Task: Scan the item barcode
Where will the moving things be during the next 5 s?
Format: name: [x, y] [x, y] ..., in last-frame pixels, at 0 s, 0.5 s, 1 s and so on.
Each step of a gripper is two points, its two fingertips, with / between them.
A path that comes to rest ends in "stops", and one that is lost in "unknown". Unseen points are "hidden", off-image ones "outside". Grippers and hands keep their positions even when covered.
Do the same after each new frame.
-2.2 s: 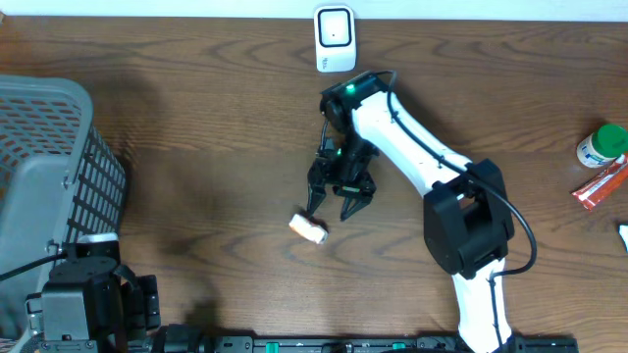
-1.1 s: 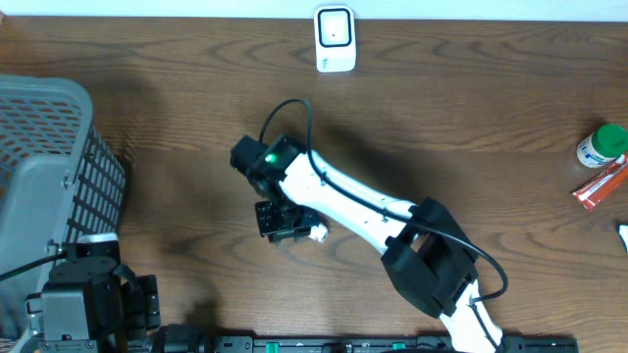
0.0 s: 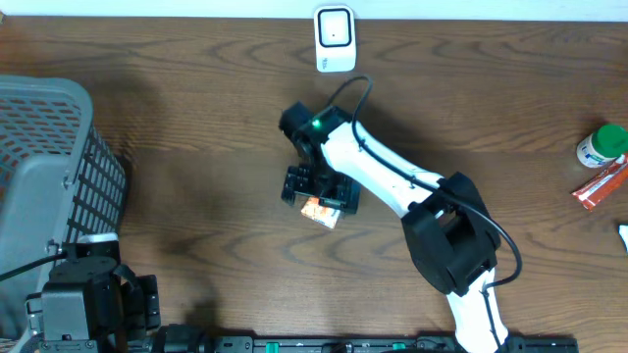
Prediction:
small orange and white box: [322, 210] [321, 212] [325, 220] [347, 218] [348, 212] [344, 158] hidden hidden hidden hidden hidden
robot's right gripper: [292, 203]/[338, 215] [300, 203]/[338, 216] [312, 221]/[338, 230] [331, 211]/[357, 224] [331, 210]/[354, 221] [328, 145]/[349, 151] [330, 26]/[357, 28] [326, 2]/[347, 4] [325, 1]/[344, 2] [340, 32]/[353, 33] [481, 41]/[499, 44]

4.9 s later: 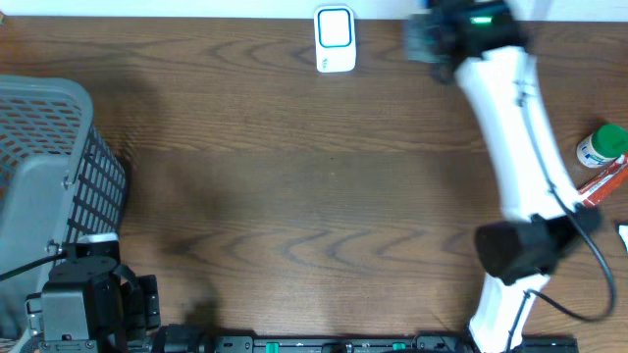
small orange and white box: hidden [551, 111] [565, 162] stops
robot's right gripper: [442, 36]/[459, 38] [570, 98]/[587, 107] [582, 112]/[624, 144] outside outside outside [589, 345]/outside [506, 226]/[586, 217] [458, 194]/[516, 190] [460, 198]/[514, 199] [460, 198]/[514, 199]

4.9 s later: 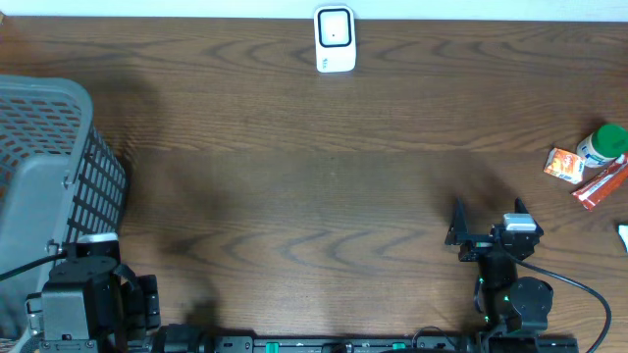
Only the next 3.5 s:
robot's left gripper: [63, 284]/[135, 277] [78, 258]/[149, 253] [135, 207]/[202, 218] [158, 193]/[214, 198] [145, 202]/[199, 197] stops

